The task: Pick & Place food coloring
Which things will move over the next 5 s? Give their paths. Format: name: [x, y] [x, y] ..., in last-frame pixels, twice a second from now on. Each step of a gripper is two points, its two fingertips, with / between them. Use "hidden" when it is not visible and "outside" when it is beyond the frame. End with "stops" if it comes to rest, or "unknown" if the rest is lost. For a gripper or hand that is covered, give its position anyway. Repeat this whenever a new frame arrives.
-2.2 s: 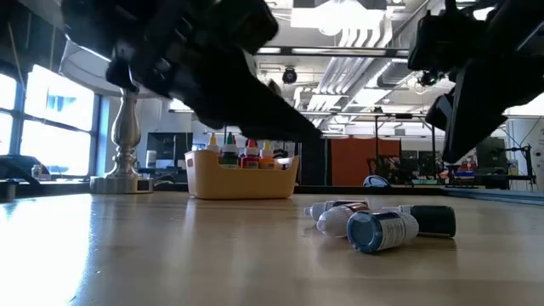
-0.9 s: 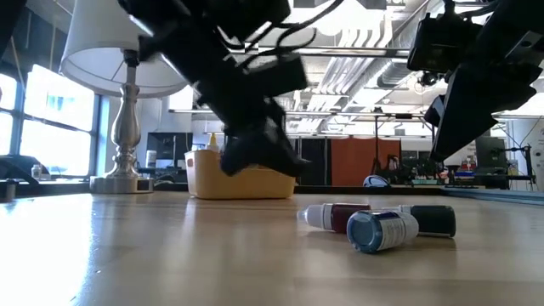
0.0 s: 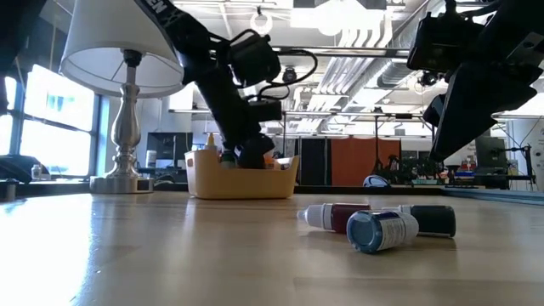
dark red food coloring bottle: [337, 218] [337, 218] [337, 218] [337, 218] [337, 217] [287, 151] hidden hidden hidden hidden hidden
robot's left gripper: [260, 170]/[264, 176] [284, 160]/[285, 164] [310, 156]/[301, 155] [336, 219]/[329, 223] [344, 228]/[341, 234] [290, 155]/[293, 159] [271, 162]/[275, 165] [281, 151]/[289, 154] [239, 62]/[241, 62] [159, 40]/[160, 39] [150, 69]/[151, 67]
robot's right gripper: [439, 155]/[433, 160] [439, 155]/[433, 159] [436, 154]/[430, 159] [430, 152]/[425, 157] [430, 152]/[425, 157] [430, 152]/[425, 157] [430, 152]/[425, 157] [399, 133]/[396, 137] [348, 79]/[347, 85] [292, 63]/[293, 69] [374, 131]/[373, 140]

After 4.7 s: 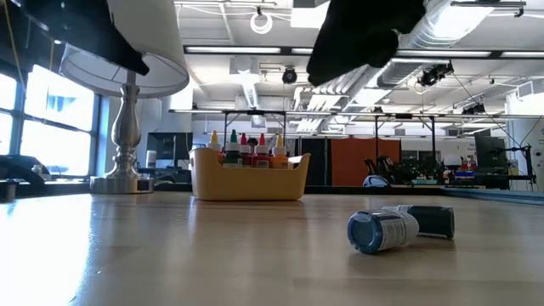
blue food coloring bottle: [382, 231] [382, 231] [382, 231] [382, 231] [382, 231] [382, 231] [382, 231] [382, 231] [382, 231] [383, 231] [312, 171]
robot's left gripper: [150, 67]/[151, 66] [149, 71]/[149, 68] [152, 67]/[154, 62] [154, 65]/[155, 60] [157, 61]/[159, 57] [157, 61]/[159, 57] [157, 61]/[159, 57] [159, 58]/[161, 54] [163, 52]/[166, 45] stops
robot's right gripper: [311, 74]/[311, 80] [407, 172]/[402, 178] [424, 211]/[413, 213] [393, 246]/[388, 242] [271, 125]/[276, 123] [262, 141]/[267, 140] [250, 114]/[256, 114] outside/[288, 3] [408, 169]/[348, 169] [378, 281]/[337, 252] [328, 238]/[319, 229]

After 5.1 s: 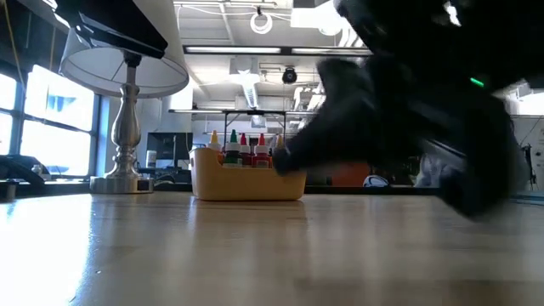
robot's left gripper: [163, 52]/[166, 45] [165, 48]/[168, 43] [166, 47]/[168, 43] [164, 32]/[166, 28] [126, 35]/[125, 30] [107, 22]/[90, 9] [96, 44]/[77, 34] [97, 56]/[79, 46] [97, 66]/[78, 58] stops
robot's right gripper: [289, 188]/[285, 180] [245, 131]/[247, 127] [250, 148]/[254, 143] [252, 102]/[259, 95] outside outside outside [492, 30]/[474, 35] [499, 49]/[479, 54] stops

